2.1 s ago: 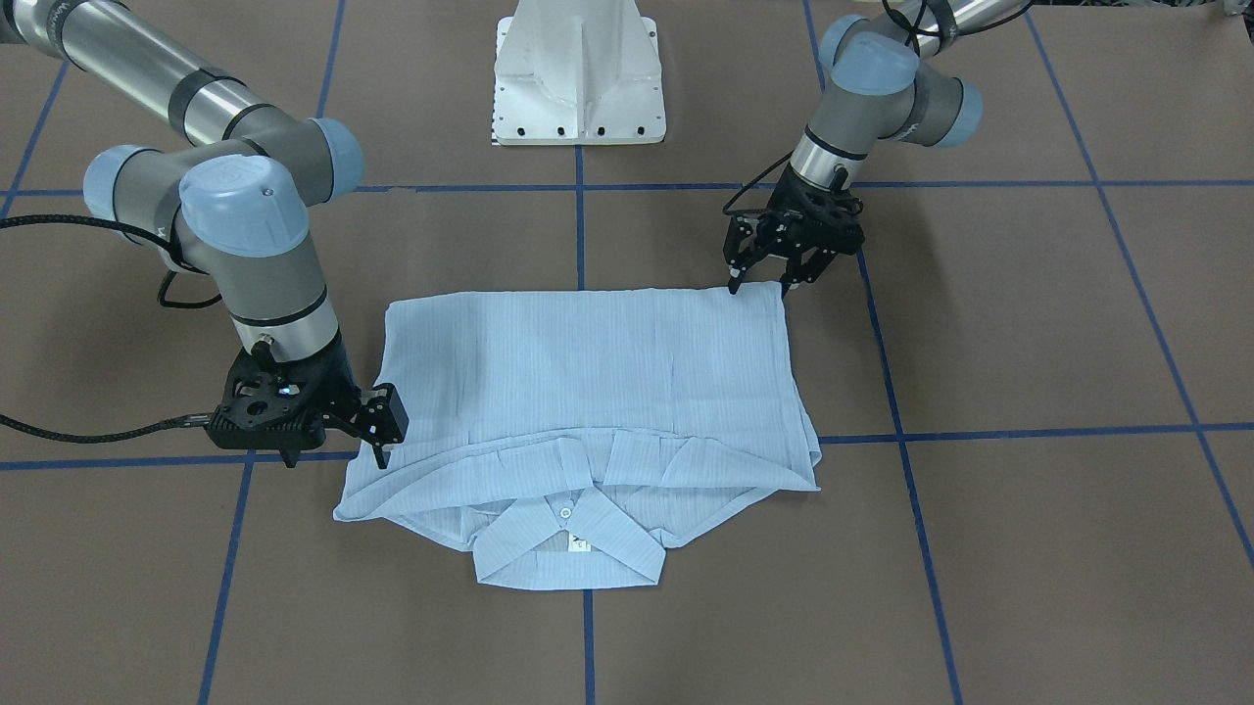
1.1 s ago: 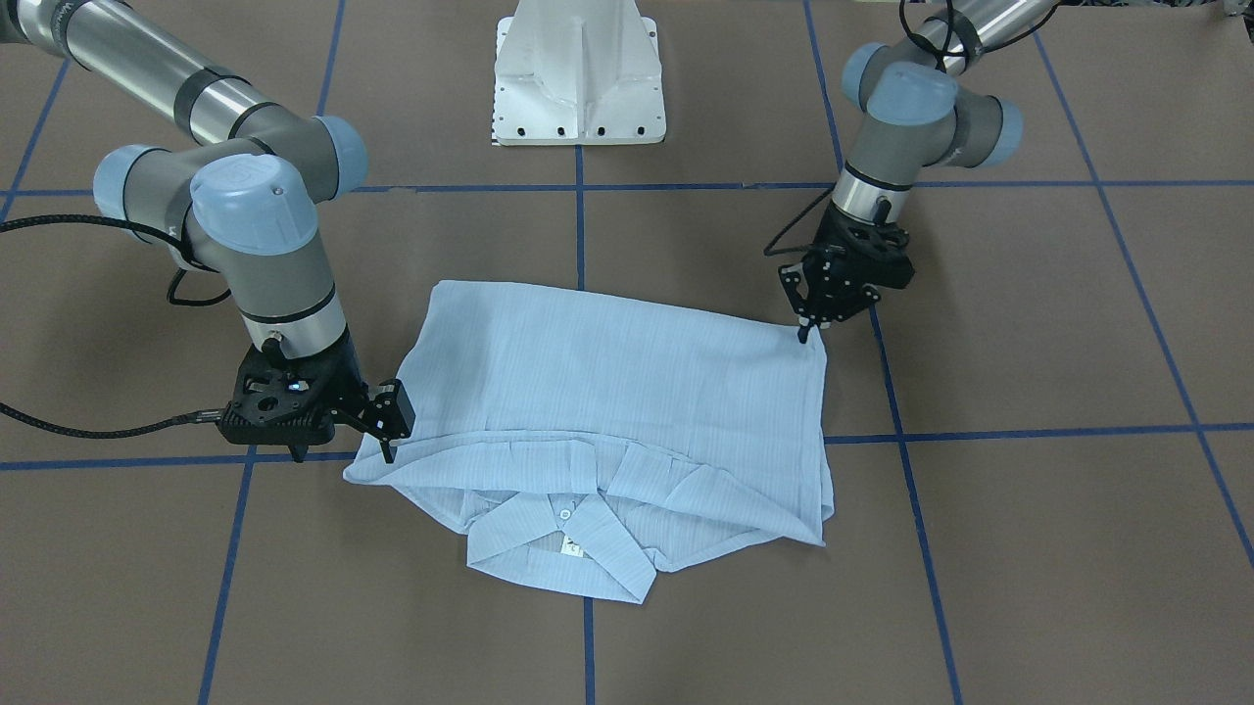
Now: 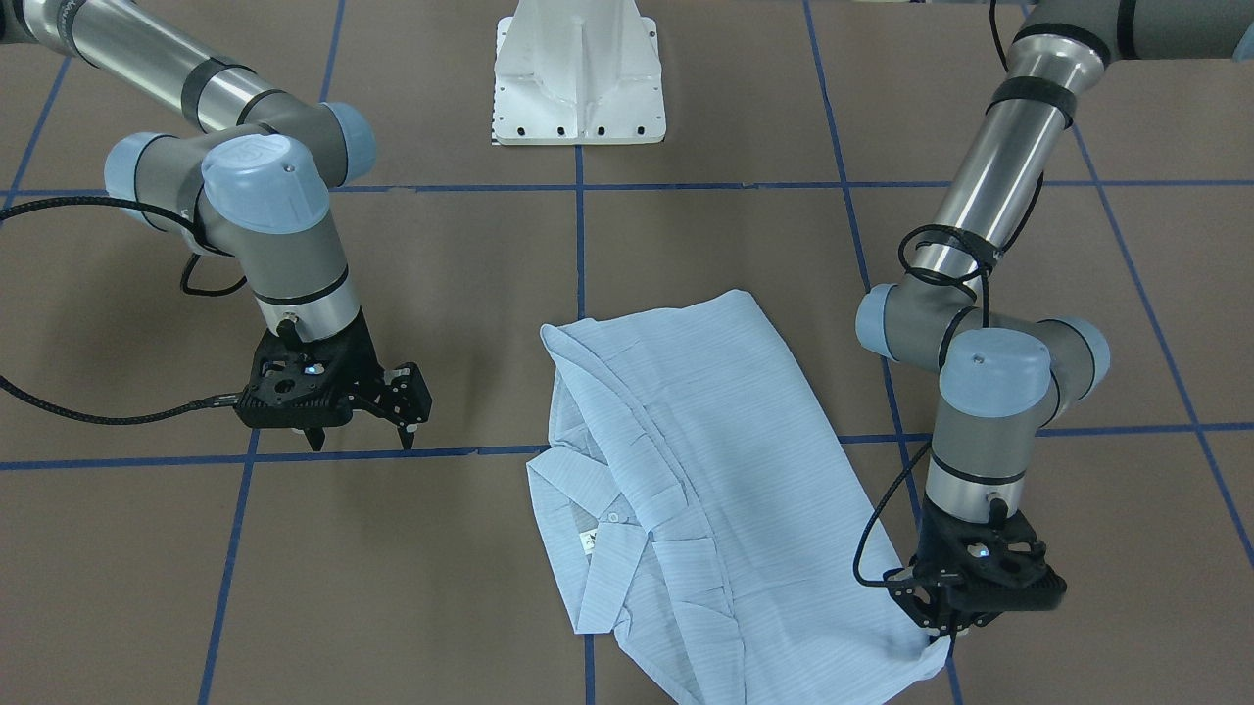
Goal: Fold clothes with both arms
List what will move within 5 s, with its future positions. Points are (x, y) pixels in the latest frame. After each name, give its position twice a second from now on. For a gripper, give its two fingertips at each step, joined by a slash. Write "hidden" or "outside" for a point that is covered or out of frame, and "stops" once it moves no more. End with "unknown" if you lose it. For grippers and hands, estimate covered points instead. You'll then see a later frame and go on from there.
robot's left gripper: (942, 649)/(940, 649) (988, 632)/(940, 626) (1026, 559)/(944, 544) (1023, 550)/(944, 536) (1023, 549)/(944, 535) (1022, 549)/(943, 535) (1020, 549)/(941, 534) (1019, 548)/(940, 534) (1017, 548)/(939, 533) (1014, 546)/(935, 532) (933, 482)/(865, 464)
robot's right gripper: (406, 444)/(323, 446) (467, 419)/(389, 415) (560, 374)/(492, 362) (593, 368)/(531, 348) (601, 375)/(540, 355) (599, 381)/(552, 366) (595, 378)/(558, 366) (590, 379)/(558, 368) (579, 376)/(570, 374) (583, 371)/(582, 370) (597, 359)/(597, 359)

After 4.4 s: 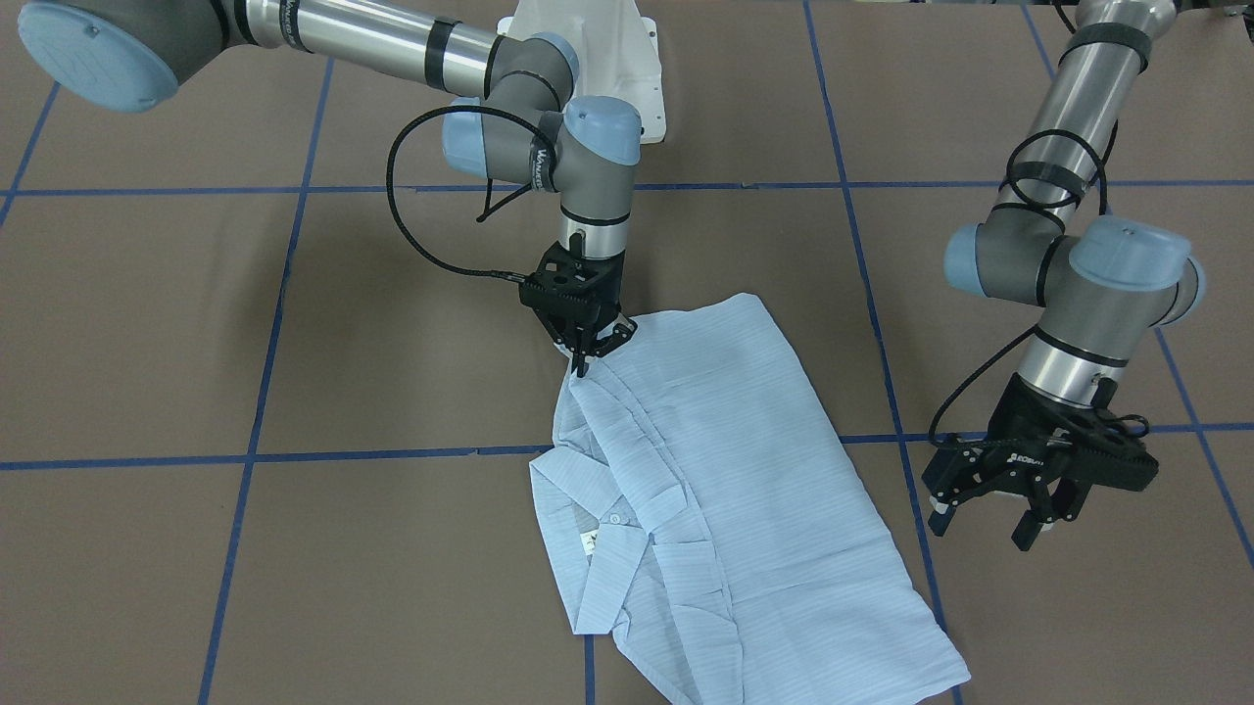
light blue collared shirt: (719, 519) (720, 519) (721, 519) (721, 519) (721, 519) (714, 514) (693, 498) (671, 482) (640, 422) (608, 355) (589, 326)
robot's left gripper: (1016, 547)/(937, 533) (962, 509)/(890, 493) (857, 370)/(799, 350) (804, 303)/(748, 300) (760, 297)/(715, 306) (764, 302)/(721, 312) (744, 311)/(739, 312) (712, 287)/(712, 287) (651, 188)/(651, 188) (633, 92)/(633, 92) (686, 204)/(685, 204)
robot's right gripper: (579, 373)/(578, 373) (597, 360)/(596, 359) (594, 359)/(593, 359) (593, 360)/(592, 360) (592, 360)/(592, 360) (591, 360)/(590, 360) (587, 361)/(586, 361) (531, 327)/(530, 326) (500, 199)/(500, 199) (491, 131)/(491, 131) (500, 209)/(500, 209)

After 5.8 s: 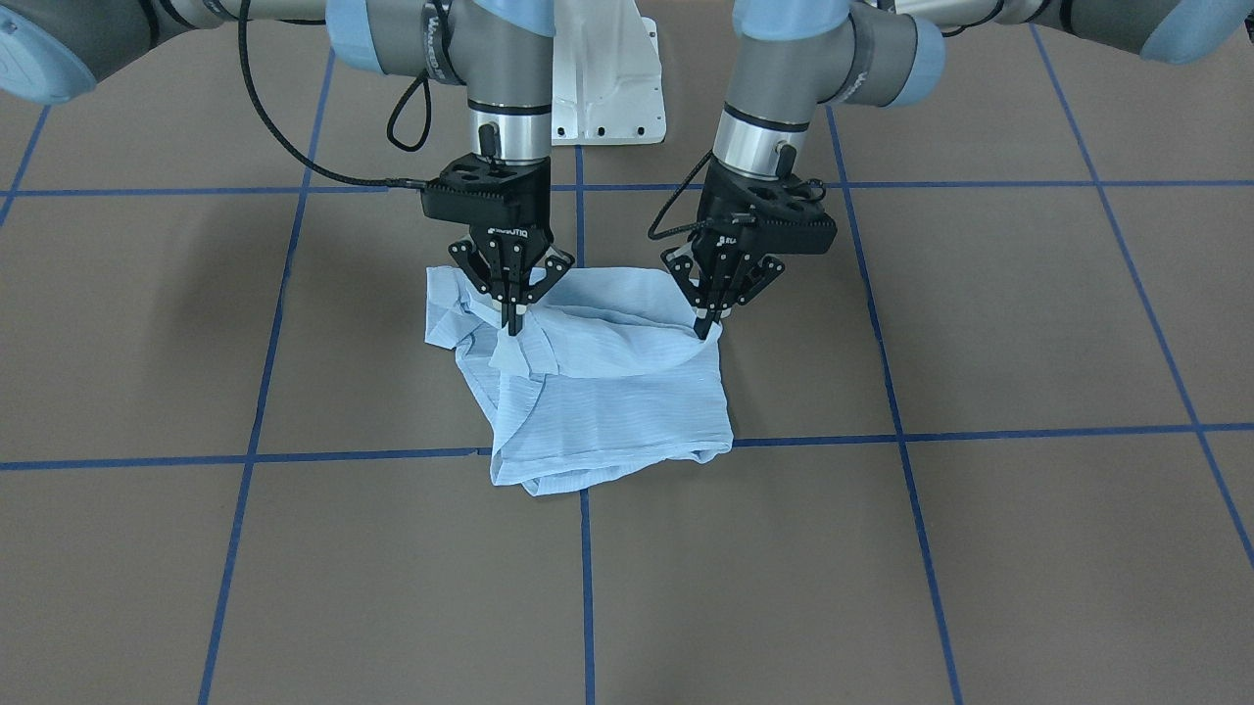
robot's left gripper: (703, 336)/(702, 336) (704, 424)/(703, 424) (702, 465)/(702, 465) (719, 479)/(710, 480) (776, 460)/(714, 451) (812, 447)/(736, 431) stops
robot's right gripper: (512, 330)/(511, 330) (512, 415)/(512, 415) (508, 430)/(507, 430) (498, 446)/(495, 446) (550, 438)/(483, 431) (583, 401)/(518, 402) (566, 416)/(528, 421) (584, 412)/(544, 418) (605, 404)/(548, 409) (590, 411)/(557, 413) (558, 435)/(558, 435)

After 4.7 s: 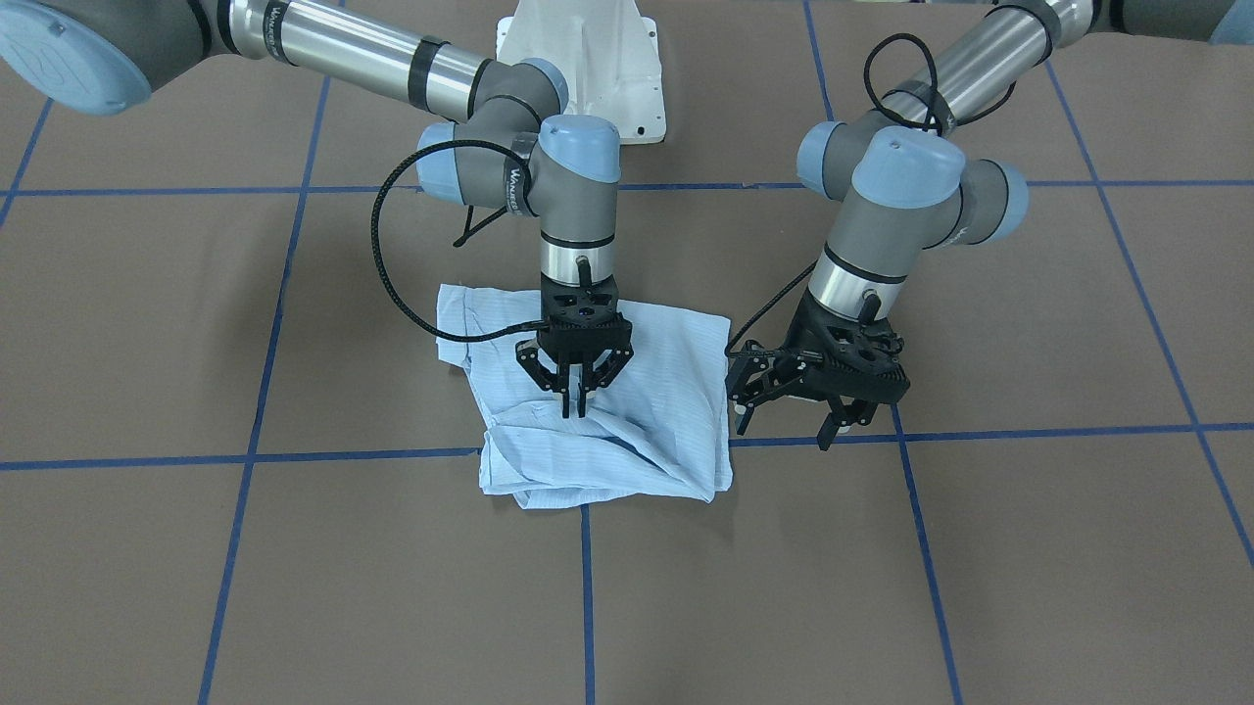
robot's left gripper: (817, 447)/(741, 432) (817, 446)/(741, 432) (816, 445)/(740, 430) (846, 405)/(770, 385) (950, 338)/(865, 315) (1222, 316)/(1118, 286) outside outside outside outside outside/(1247, 215)
robot's right gripper: (572, 417)/(568, 417) (551, 448)/(551, 448) (557, 462)/(556, 462) (539, 472)/(502, 474) (407, 420)/(317, 429) (200, 363)/(97, 383) outside outside outside outside outside

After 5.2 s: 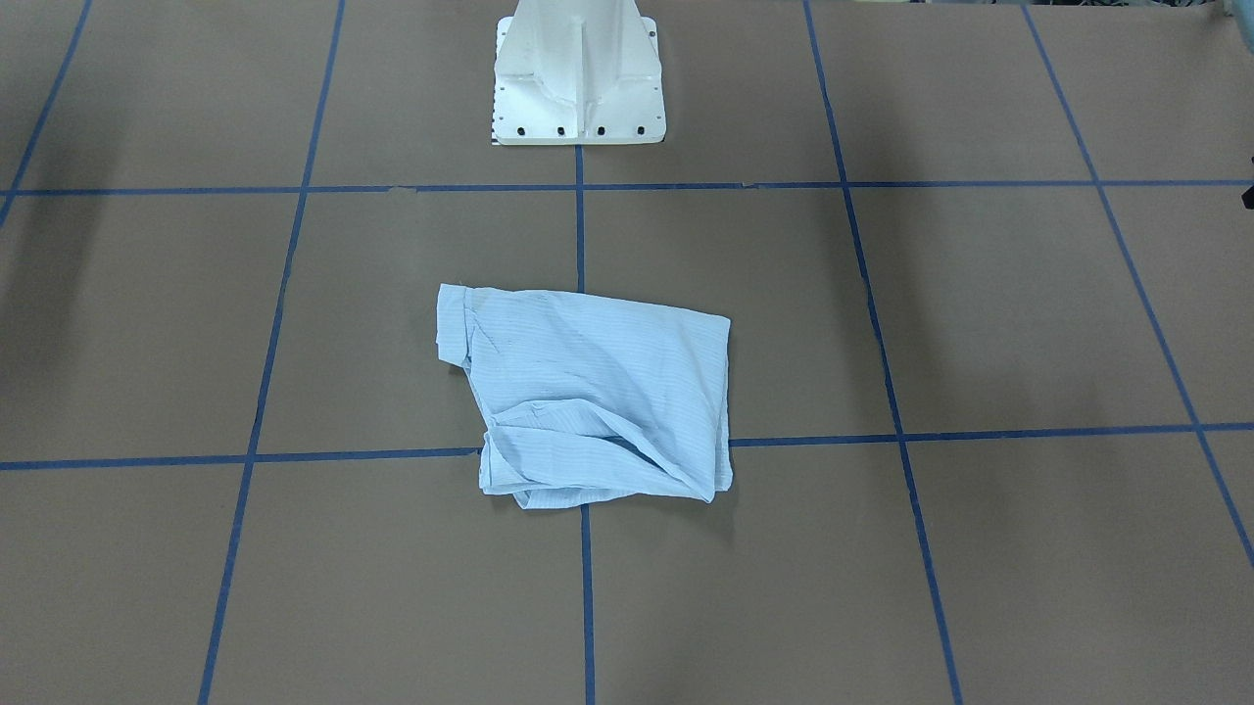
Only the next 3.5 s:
robot's left gripper: outside/(1245, 206) outside/(1247, 208) outside/(1252, 209) outside/(1252, 207) outside stops

